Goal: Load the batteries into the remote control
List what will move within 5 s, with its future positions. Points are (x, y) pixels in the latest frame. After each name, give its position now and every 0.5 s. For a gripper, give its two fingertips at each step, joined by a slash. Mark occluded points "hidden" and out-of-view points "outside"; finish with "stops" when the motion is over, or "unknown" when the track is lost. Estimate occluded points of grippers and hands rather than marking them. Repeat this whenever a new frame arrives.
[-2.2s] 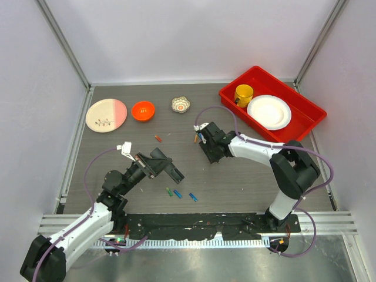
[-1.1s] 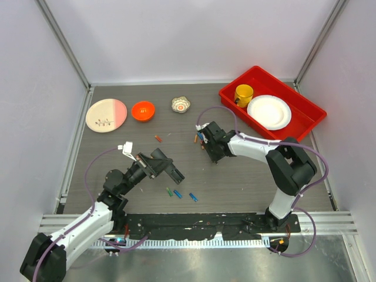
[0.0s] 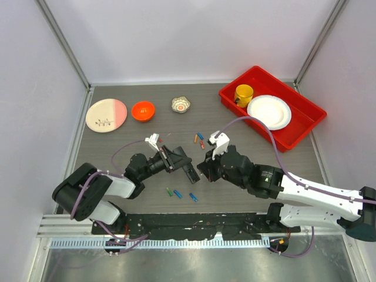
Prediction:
black battery: (201, 172) (195, 172) (194, 173) (194, 173) (193, 174) hidden hidden hidden (194, 173) stops
robot's right gripper: (199, 165)/(199, 165) (194, 167)/(195, 167) (193, 165)/(194, 165) (193, 169)/(193, 169) (191, 171)/(192, 171) (189, 173)/(193, 171) (189, 173)/(195, 170) (188, 171)/(197, 166) (190, 164)/(200, 159) (197, 169)/(208, 165) (194, 170)/(203, 167)

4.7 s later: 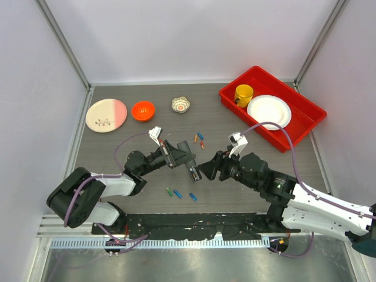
black remote control: (190, 160) (189, 159) (189, 159) (189, 159) (189, 159) (189, 158) (189, 158) (189, 157) (187, 153) (182, 156) (185, 152)
black battery: (194, 173) (194, 173) (193, 173) (193, 173) (193, 173) (193, 172) (193, 171) (194, 170) (190, 164) hidden (194, 168)
robot's left gripper: (195, 155)/(195, 155) (196, 154)/(196, 153) (196, 154)/(196, 153) (196, 154)/(196, 153) (196, 154)/(196, 153) (195, 152)/(195, 152) (195, 152)/(195, 151) (195, 152)/(196, 152) (192, 149)/(194, 148) (180, 157)/(183, 156) (183, 151)/(186, 151)
robot's right gripper: (199, 166)/(209, 163) (191, 171)/(199, 169) (194, 169)/(200, 168) (193, 168)/(198, 168) (193, 169)/(196, 168) (193, 170)/(196, 170) (193, 171)/(198, 170) (200, 162)/(208, 161) (218, 159)/(228, 159) (221, 161)/(231, 162) (221, 163)/(231, 163)

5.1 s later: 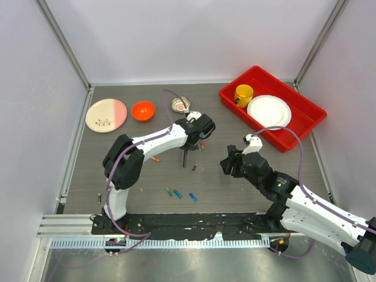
black remote control: (186, 150) (181, 154) (181, 161) (183, 163) (184, 164) (184, 166) (183, 167) (185, 167) (187, 165) (193, 161) (198, 156)
black battery: (194, 168) (210, 175) (220, 184) (228, 188) (233, 191) (234, 192) (234, 193) (230, 188) (221, 177) (213, 171) (210, 167)
robot's left gripper: (184, 147)/(187, 147) (181, 150)/(183, 150) (184, 157)/(187, 157) (187, 157)/(189, 157) (188, 158)/(190, 158) (188, 160)/(190, 160) (188, 162)/(190, 162) (188, 163)/(190, 163) (190, 162)/(191, 162) (197, 154)/(198, 154) (206, 147)/(207, 146)
robot's right gripper: (221, 162)/(232, 162) (221, 164)/(233, 164) (217, 176)/(229, 175) (217, 179)/(228, 179) (224, 178)/(236, 179) (231, 191)/(242, 193) (229, 188)/(237, 189) (230, 188)/(234, 188) (227, 183)/(227, 183) (212, 162)/(212, 162) (205, 157)/(206, 156)

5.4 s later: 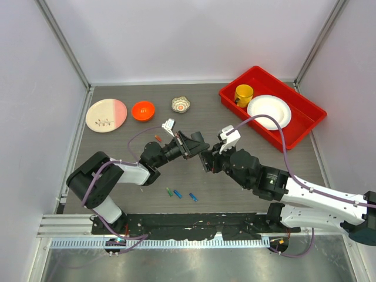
black remote control: (202, 152) (203, 150) (203, 149) (202, 150) (202, 149) (202, 148) (202, 148) (201, 148) (201, 144) (199, 142) (198, 141)
black battery: (207, 164) (207, 163) (206, 163) (206, 163) hidden hidden hidden (205, 162) (204, 158) (203, 156) (202, 156)
robot's left gripper: (208, 145)/(208, 144) (209, 143)/(209, 142) (209, 142)/(209, 141) (209, 143)/(209, 142) (209, 143)/(209, 142) (209, 141)/(209, 141) (208, 141)/(209, 140) (208, 141)/(209, 140) (206, 137)/(206, 136) (203, 133)/(203, 132) (203, 133)/(203, 133)
robot's right gripper: (204, 152)/(204, 152) (205, 153)/(206, 153) (205, 154)/(205, 154) (203, 157)/(203, 156) (202, 156)/(205, 155) (200, 157)/(206, 155) (198, 154)/(207, 151) (199, 152)/(214, 147) (206, 151)/(221, 149) (202, 144)/(214, 146) (198, 145)/(207, 147)

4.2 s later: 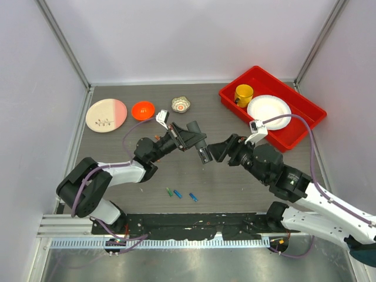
robot's right gripper: (209, 146)/(223, 146) (199, 145)/(209, 147) (198, 145)/(206, 147) (198, 145)/(205, 148) (198, 146)/(205, 149) (198, 147)/(203, 149) (198, 147)/(202, 149) (198, 148)/(203, 150) (198, 148)/(205, 150) (206, 143)/(216, 143) (218, 139)/(231, 136)

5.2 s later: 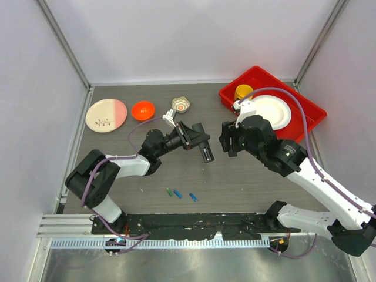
robot's right gripper: (220, 138)/(235, 134) (212, 149)/(228, 145) (206, 151)/(218, 150) (204, 153)/(212, 152) (204, 155)/(211, 154) (204, 155)/(211, 155) (205, 154)/(210, 154) (204, 154)/(207, 154) (203, 153)/(205, 153) (202, 153)/(208, 154) (209, 146)/(219, 145)

